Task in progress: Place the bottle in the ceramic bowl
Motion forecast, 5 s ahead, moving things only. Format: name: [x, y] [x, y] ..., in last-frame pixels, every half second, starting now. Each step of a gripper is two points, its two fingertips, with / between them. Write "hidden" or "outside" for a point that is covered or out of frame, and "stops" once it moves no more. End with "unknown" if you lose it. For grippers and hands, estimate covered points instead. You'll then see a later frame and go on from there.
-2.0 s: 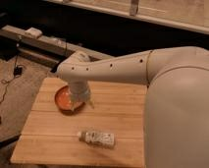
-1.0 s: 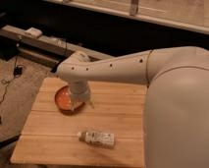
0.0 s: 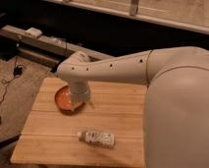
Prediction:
clear plastic bottle with white label: [97, 139] [97, 139] [97, 139] [97, 139] [97, 139] [97, 139] [97, 139] [97, 139] [98, 138] [100, 138] [102, 138]
robot's right gripper: [73, 112]/[93, 110] [73, 112]/[93, 110] [76, 116]/[96, 110] [84, 125]/[102, 115] [86, 129]/[102, 119] [82, 136]/[98, 123] [79, 140]/[95, 128] [78, 143]/[93, 131] [79, 142]/[94, 130] [83, 134]/[99, 124] [87, 130]/[103, 121]

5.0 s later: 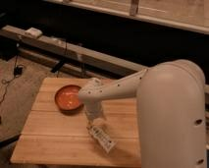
clear plastic bottle with white label: [102, 138] [102, 138] [102, 140] [101, 142] [100, 136] [96, 123] [88, 107] [81, 98] [74, 93] [72, 91] [71, 91]
robot's right gripper: [87, 130]/[103, 121] [82, 135]/[98, 126] [82, 139]/[98, 129] [86, 141]/[97, 134] [93, 131]/[94, 130] [89, 118]/[91, 117] [82, 104]/[83, 103] [75, 96]/[76, 95] [68, 91]/[69, 90] [62, 90]/[67, 86] [56, 92]/[71, 82]

